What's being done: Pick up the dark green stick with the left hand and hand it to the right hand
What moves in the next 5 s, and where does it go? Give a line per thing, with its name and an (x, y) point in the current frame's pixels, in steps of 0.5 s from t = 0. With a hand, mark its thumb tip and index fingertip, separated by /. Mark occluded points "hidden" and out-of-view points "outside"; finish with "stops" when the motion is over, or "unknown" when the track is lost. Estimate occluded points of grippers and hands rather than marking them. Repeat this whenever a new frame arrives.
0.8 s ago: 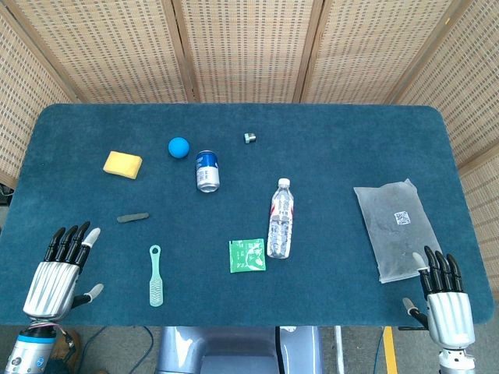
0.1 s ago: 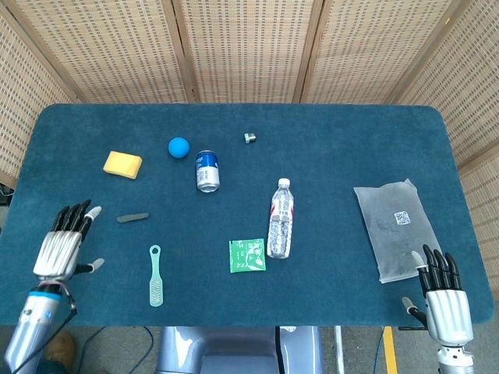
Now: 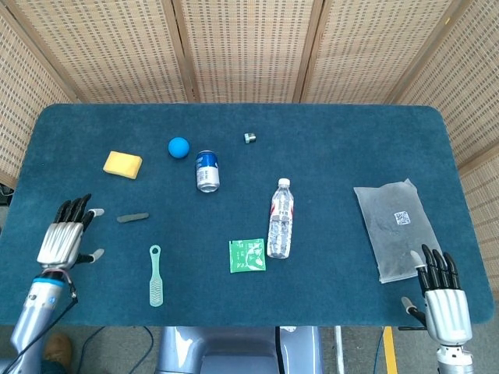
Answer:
dark green stick: (133, 217) (133, 217) (133, 217) (133, 217) (133, 217) (134, 218) (139, 215) (152, 213) (198, 218) (252, 223) (274, 225)
left robot hand: (102, 251)/(103, 211) (116, 236)/(116, 213) (123, 226)/(124, 213) (127, 223)/(127, 213) (128, 223)/(129, 213) (129, 224)/(129, 215) (133, 219)/(134, 212) (145, 217)/(148, 209) (191, 221)/(197, 213) (245, 226)/(251, 219) (267, 229)/(273, 221)
right robot hand: (403, 298)/(412, 252) (402, 297)/(411, 250) (402, 296)/(410, 249) (402, 296)/(410, 248) (402, 295)/(410, 248) (402, 295)/(410, 248) (400, 295)/(409, 247) (395, 291)/(402, 243) (371, 270)/(371, 222) (339, 248)/(336, 208) (310, 239)/(305, 213)

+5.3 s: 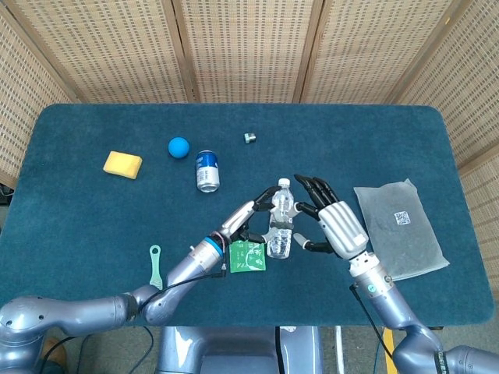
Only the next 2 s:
right robot hand: (295, 235)/(289, 216) (292, 231)/(285, 221) (288, 230)/(284, 224) stops

